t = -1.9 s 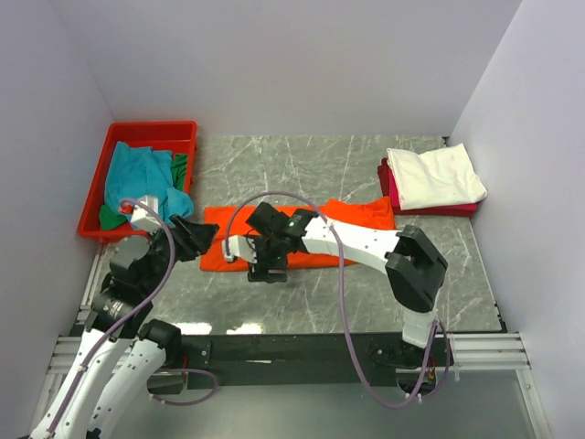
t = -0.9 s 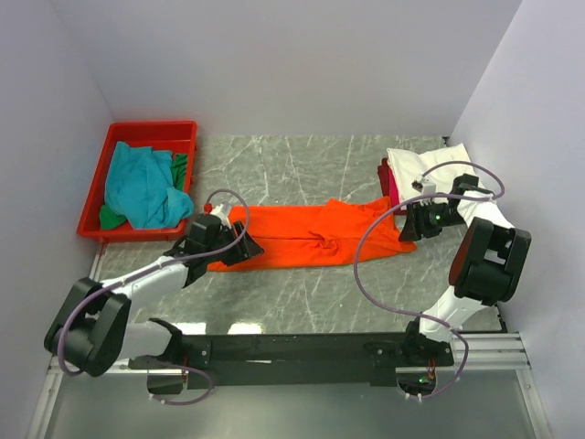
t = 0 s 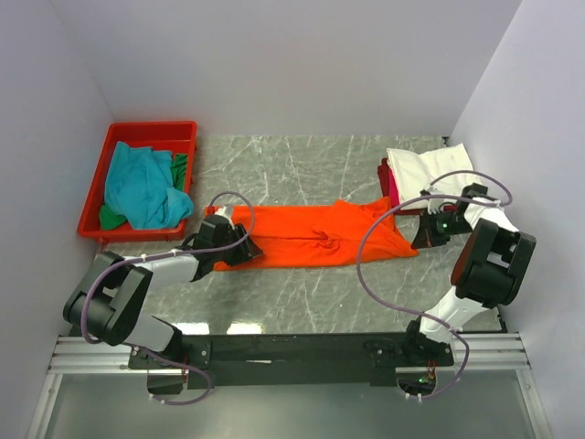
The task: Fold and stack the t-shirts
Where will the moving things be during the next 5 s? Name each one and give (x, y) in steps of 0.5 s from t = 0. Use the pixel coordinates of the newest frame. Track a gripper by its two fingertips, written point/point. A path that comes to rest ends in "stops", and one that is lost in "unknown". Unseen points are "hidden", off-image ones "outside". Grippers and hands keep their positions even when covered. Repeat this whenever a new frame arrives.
orange t-shirt: (311, 236) (313, 237) (311, 238) (311, 238) (311, 238) (309, 240) (296, 255) (284, 268) (284, 268) (281, 265) (261, 243)
robot's left gripper: (252, 256)/(261, 252) (251, 255)/(260, 251) (241, 243)/(256, 239) (191, 210)/(210, 208) (182, 223)/(202, 220) (184, 222)/(204, 221) (215, 203)/(235, 204) (299, 202)/(314, 205) (317, 221)/(329, 229) (325, 236)/(325, 236) (272, 189)/(272, 189)
robot's right gripper: (412, 247)/(412, 247) (417, 257)/(417, 257) (417, 257)/(423, 254) (291, 274)/(286, 247) (263, 267)/(261, 247) (260, 270)/(260, 270) (273, 313)/(264, 290) (371, 240)/(384, 221) (377, 241)/(391, 225) stops

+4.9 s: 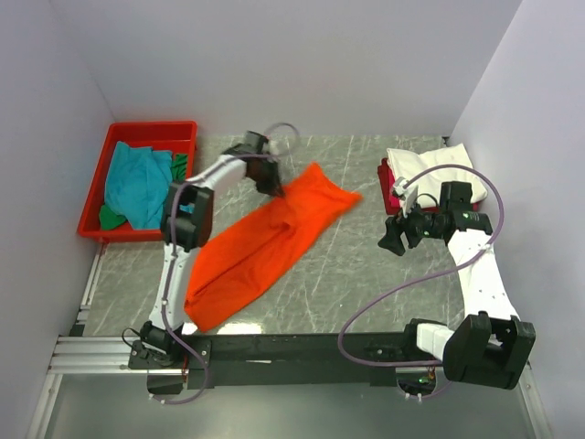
orange t-shirt: (262, 244) (252, 237) (246, 232) (246, 232) (252, 236) (271, 246) (288, 254) stops
robot's left gripper: (284, 197)/(284, 197) (249, 169)/(266, 164) (172, 172)/(205, 169) (158, 206)/(193, 202) (160, 206)/(195, 203) (195, 204)/(225, 208) (236, 198)/(256, 192) (239, 199)/(249, 196) (245, 202)/(250, 200) (247, 201)/(248, 201) (259, 191)/(260, 191)
robot's right gripper: (379, 243)/(391, 228) (355, 264)/(361, 241) (278, 291)/(269, 275) (251, 295)/(243, 283) (247, 298)/(247, 298) (322, 311)/(322, 311) (349, 293)/(343, 275) (336, 248)/(339, 233) (338, 249)/(341, 234) stops

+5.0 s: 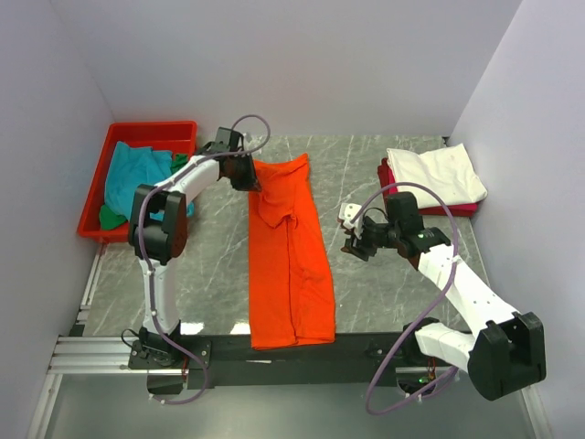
orange t-shirt: (288, 254) (288, 254) (288, 254) (288, 254) (288, 254) (288, 254) (288, 253) (288, 252) (288, 251) (288, 249) (287, 240)
robot's left gripper: (260, 190)/(262, 190) (283, 189)/(292, 187) (270, 180)/(281, 179) (254, 215)/(272, 240) (278, 290)/(272, 328) (279, 319)/(268, 351) (282, 324)/(274, 350) (283, 325)/(275, 350) (282, 329)/(276, 349) (279, 338)/(279, 338) (273, 288)/(273, 288)
robot's right gripper: (341, 249)/(345, 234) (342, 250)/(346, 235) (343, 254)/(346, 239) (336, 333)/(324, 314) (330, 343)/(318, 325) (328, 343)/(317, 327) (327, 340)/(325, 336) (329, 332)/(329, 332) (333, 324)/(333, 324) (332, 322)/(332, 322) (326, 282)/(326, 282)

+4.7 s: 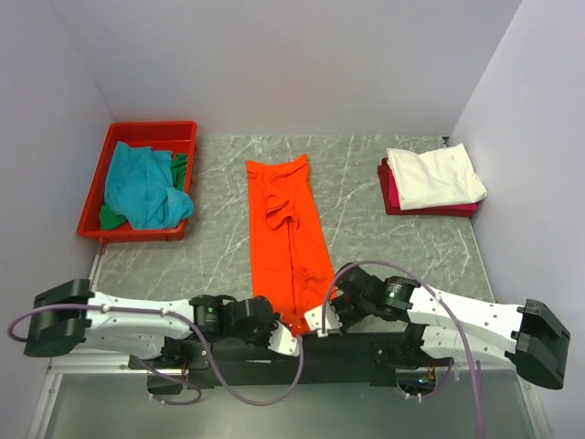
orange t-shirt: (288, 249) (287, 236) (286, 222) (285, 217) (284, 216) (284, 215) (283, 215) (282, 217) (285, 230) (287, 230) (287, 214)
robot's left gripper: (278, 330)/(278, 330) (269, 262)/(269, 262) (265, 216)/(265, 216) (251, 191)/(266, 216) (271, 231)/(273, 265) (267, 256)/(265, 284) (264, 260)/(264, 264) (262, 264)/(262, 264) (268, 287)/(268, 287) (264, 255)/(264, 255) (252, 197)/(252, 197)
robot's right gripper: (331, 315)/(331, 315) (323, 259)/(323, 259) (312, 214)/(312, 214) (306, 201)/(312, 191) (322, 266)/(317, 245) (319, 268)/(315, 248) (320, 256)/(320, 255) (318, 257)/(318, 257) (328, 276)/(328, 276) (325, 244)/(325, 244) (308, 184)/(308, 184)

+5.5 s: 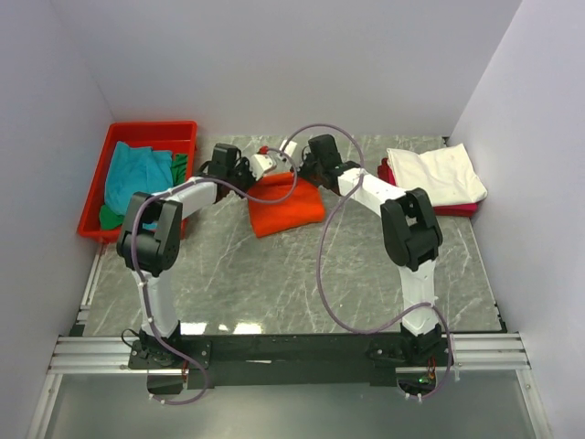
orange t-shirt: (285, 204) (283, 201) (283, 201) (283, 201) (283, 201) (282, 198) (283, 199) (288, 202) (291, 211) (288, 226) (303, 225)
robot's left gripper: (253, 183)/(254, 184) (235, 144)/(258, 153) (268, 190)/(275, 191) (269, 207)/(275, 207) (269, 206)/(275, 206) (261, 195)/(279, 196) (271, 191)/(284, 192) (287, 220)/(298, 219) (291, 232)/(301, 233) (287, 244)/(298, 245) (225, 195)/(253, 203)
robot's right gripper: (307, 176)/(309, 172) (308, 165)/(320, 156) (321, 222)/(328, 216) (317, 205)/(318, 205) (304, 219)/(305, 219) (318, 211)/(326, 210) (310, 173)/(324, 175) (303, 180)/(317, 185) (295, 188)/(310, 192) (295, 206)/(299, 206) (324, 209)/(324, 209)

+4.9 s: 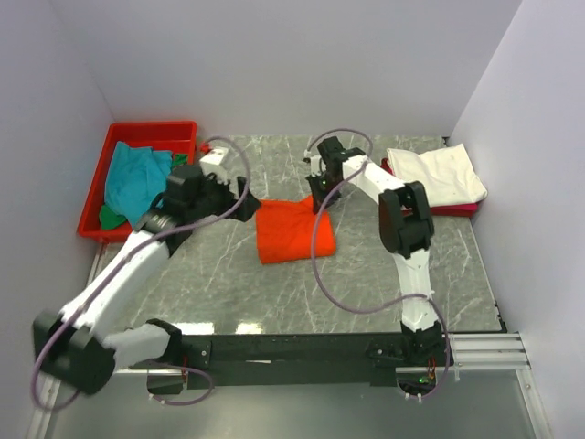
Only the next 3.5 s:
orange t-shirt: (294, 230) (362, 198) (403, 179) (417, 171) (423, 169) (425, 172) stops
robot's left gripper: (236, 197)/(261, 204) (209, 219)/(238, 229) (206, 216)/(235, 227) (205, 216)/(235, 226) (205, 216)/(235, 227) (206, 216)/(235, 227) (204, 216)/(234, 226) (176, 209)/(208, 208)
robot's right gripper: (316, 212)/(316, 212) (367, 175)/(367, 175) (407, 155)/(407, 155) (433, 141)/(433, 141) (436, 141)/(436, 141) (444, 142)/(461, 135) (416, 151)/(438, 142) (390, 187)/(417, 180)

